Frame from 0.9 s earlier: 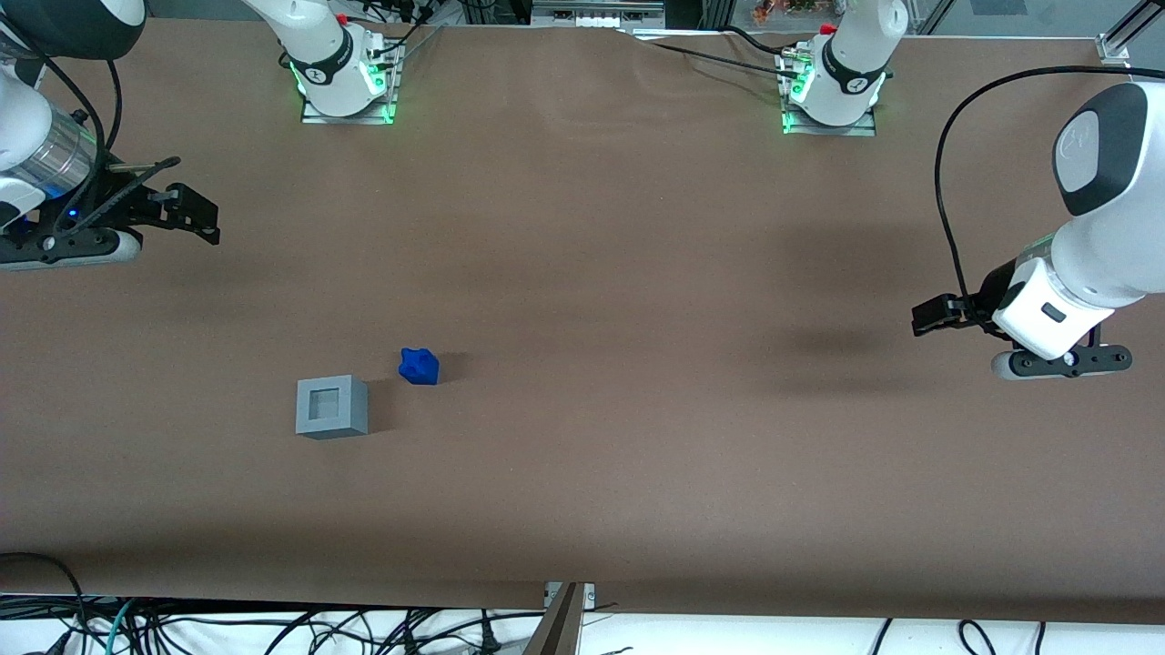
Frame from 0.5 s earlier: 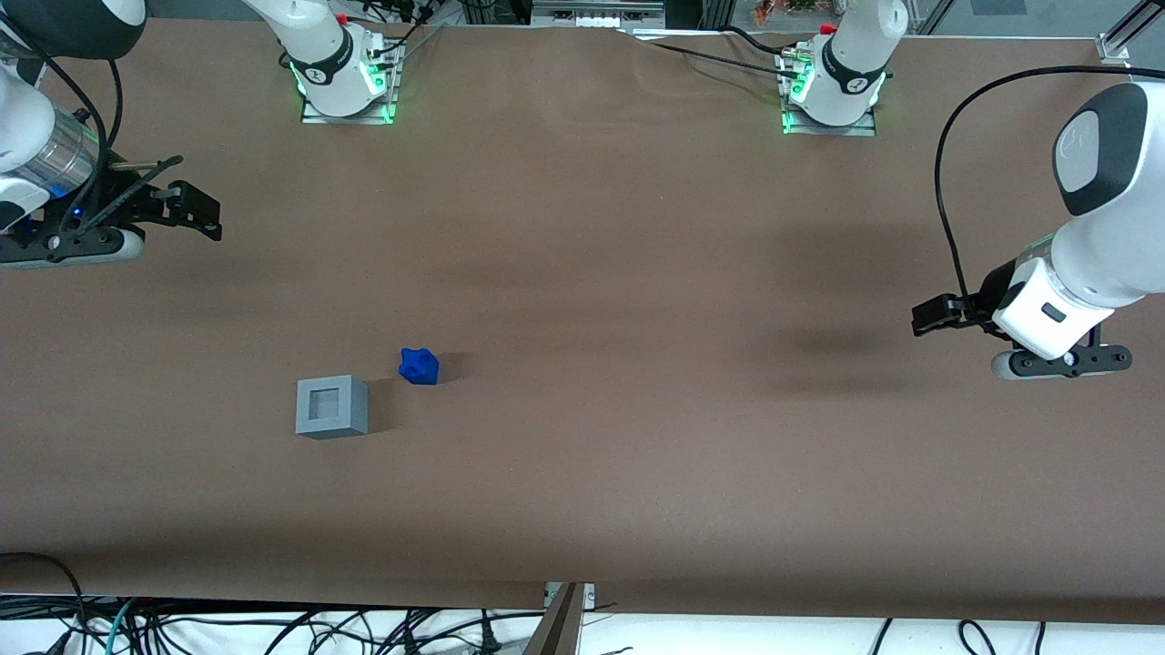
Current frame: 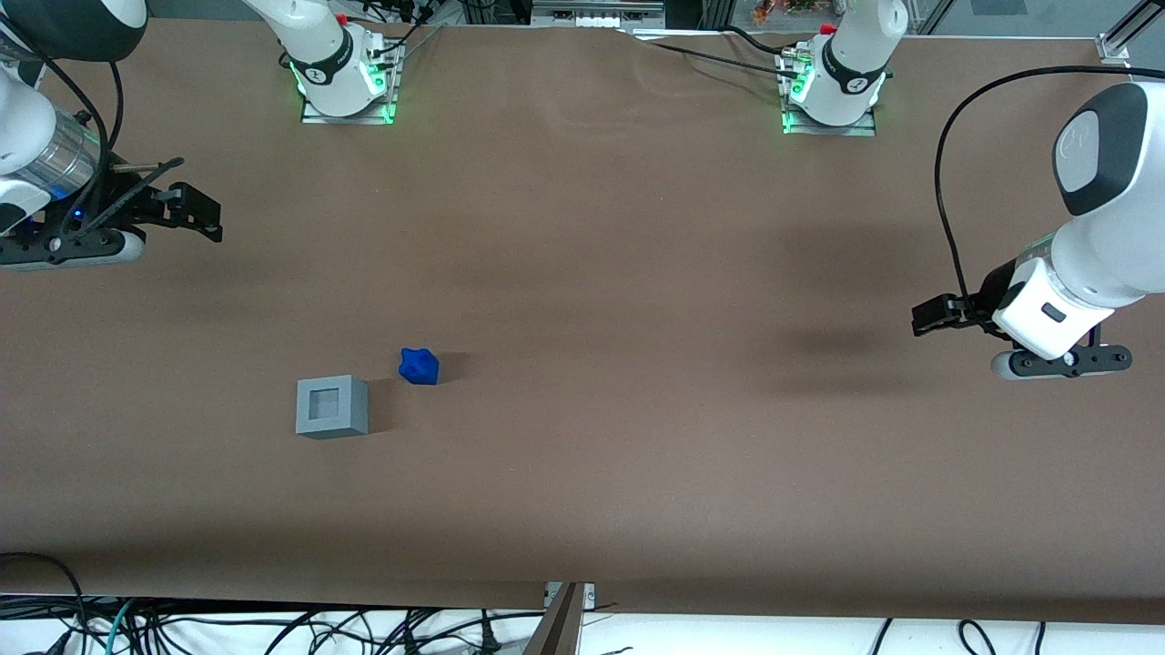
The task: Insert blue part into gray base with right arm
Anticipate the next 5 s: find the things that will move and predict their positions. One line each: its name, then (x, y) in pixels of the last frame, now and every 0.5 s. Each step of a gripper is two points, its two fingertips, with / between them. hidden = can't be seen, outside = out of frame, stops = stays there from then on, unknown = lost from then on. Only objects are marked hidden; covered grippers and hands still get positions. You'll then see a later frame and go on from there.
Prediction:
blue part: (419, 368) (419, 368) (419, 368) (419, 368) (419, 368) (419, 368) (419, 368) (419, 368) (419, 368) (403, 365) (312, 379)
gripper: (147, 243)/(217, 236) (147, 243)/(216, 237) (147, 244)/(217, 237) (219, 299)/(281, 290) (302, 350)/(358, 344) (358, 366)/(408, 371) (385, 362)/(432, 369) (388, 354)/(434, 360) (404, 356)/(432, 359) (390, 350)/(417, 352) (286, 367)/(316, 366)

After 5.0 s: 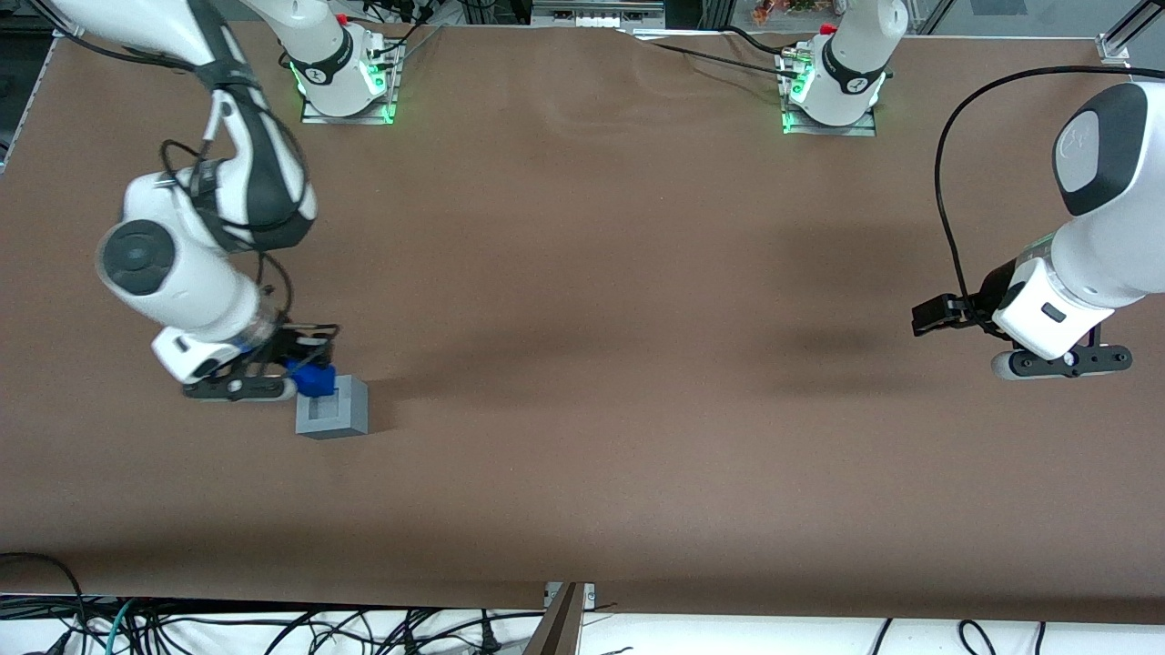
gripper: (293, 364)/(324, 364) (282, 380)/(312, 377) (288, 377)/(318, 372) (290, 384)/(319, 379) (293, 385)/(321, 380) (293, 388)/(322, 384) (295, 392)/(324, 388) (299, 393)/(327, 390) (278, 392)/(332, 385) (208, 348)/(273, 341) (181, 282)/(249, 275)

